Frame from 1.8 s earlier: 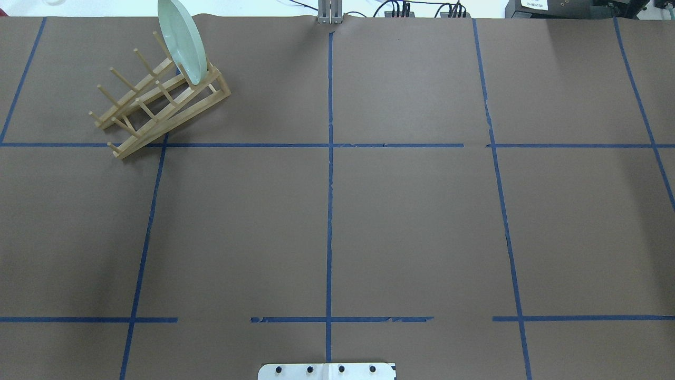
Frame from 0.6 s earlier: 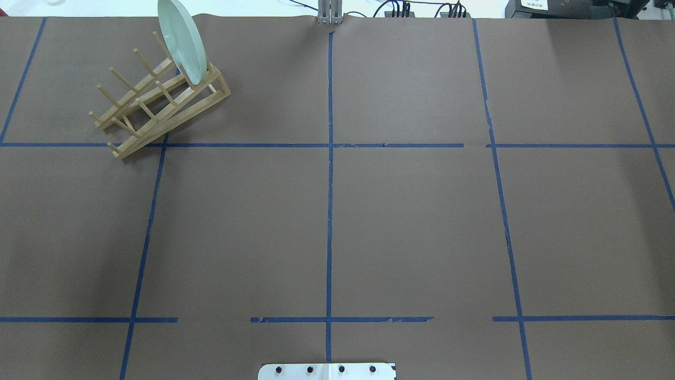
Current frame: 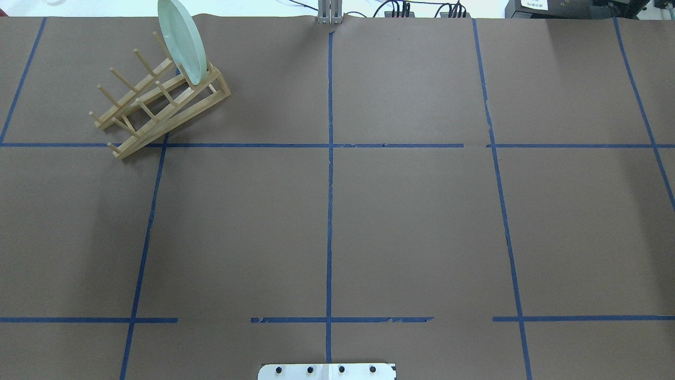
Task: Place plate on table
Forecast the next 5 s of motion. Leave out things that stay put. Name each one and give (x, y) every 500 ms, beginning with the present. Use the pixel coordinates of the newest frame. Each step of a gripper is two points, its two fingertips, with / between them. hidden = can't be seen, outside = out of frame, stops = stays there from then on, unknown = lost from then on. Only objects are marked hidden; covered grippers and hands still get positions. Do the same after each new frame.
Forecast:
pale green plate: (182, 39) (182, 39) (182, 39) (182, 39) (183, 39) (183, 39) (184, 30) (183, 17) (193, 28) (218, 103) (231, 172)
black robot gripper: outside outside (95, 26)/(82, 1) (138, 20)/(127, 0) (164, 25)/(159, 1) (172, 16)/(175, 3) (167, 4)/(175, 0) outside outside (234, 67)/(243, 63) (260, 152)/(266, 149)

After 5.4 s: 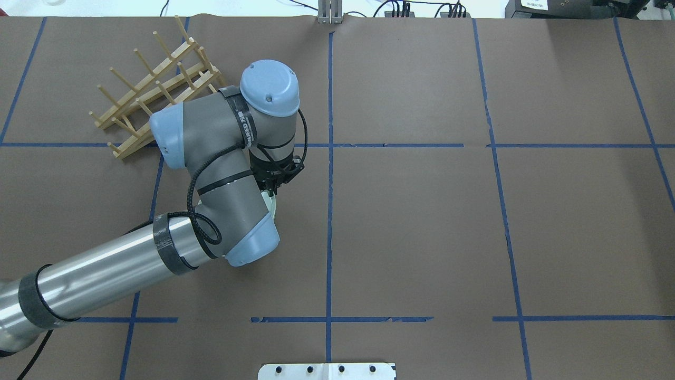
pale green plate: (238, 202) (238, 220) (236, 226) stops
black robot gripper: (270, 194)/(275, 191) (274, 207)/(279, 203) (271, 210)/(277, 206) (226, 177)/(231, 168) (141, 109)/(143, 93) (84, 63)/(84, 42) outside outside outside outside outside

